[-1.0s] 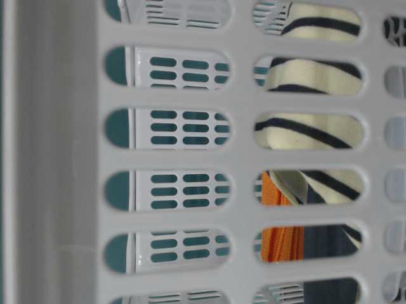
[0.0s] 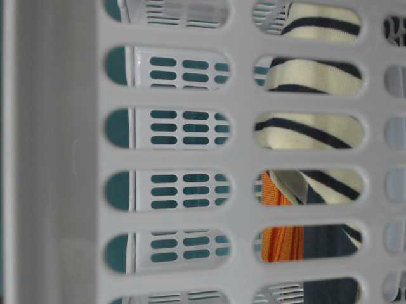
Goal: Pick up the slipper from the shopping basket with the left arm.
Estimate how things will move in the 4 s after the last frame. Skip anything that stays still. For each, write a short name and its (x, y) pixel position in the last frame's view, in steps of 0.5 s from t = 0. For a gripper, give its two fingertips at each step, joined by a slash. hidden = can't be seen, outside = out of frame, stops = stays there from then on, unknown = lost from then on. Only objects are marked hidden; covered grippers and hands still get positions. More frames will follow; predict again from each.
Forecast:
cream and navy striped slipper: (322, 152) (322, 152) (322, 152) (330, 151) (331, 151) (187, 135) (1, 90) (1, 65) (1, 67)
black and white robot gripper: outside outside (249, 128)/(241, 157) (329, 128)/(317, 158) (344, 129)/(336, 155) (284, 138)/(279, 158) outside outside outside

